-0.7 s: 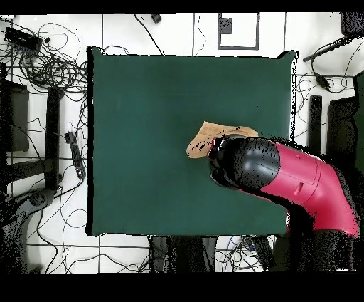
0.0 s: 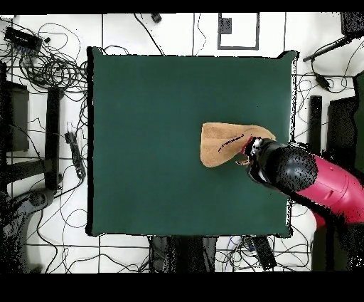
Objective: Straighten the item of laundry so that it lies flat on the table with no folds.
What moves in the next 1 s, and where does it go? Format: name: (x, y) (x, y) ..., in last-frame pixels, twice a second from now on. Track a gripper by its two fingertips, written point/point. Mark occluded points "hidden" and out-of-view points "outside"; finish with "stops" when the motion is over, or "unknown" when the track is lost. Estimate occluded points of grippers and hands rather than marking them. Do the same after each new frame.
tan cloth: (234, 144) (248, 148) (259, 153)
gripper: (259, 146)/(259, 146) (281, 157)/(281, 157) (295, 167)/(295, 167)

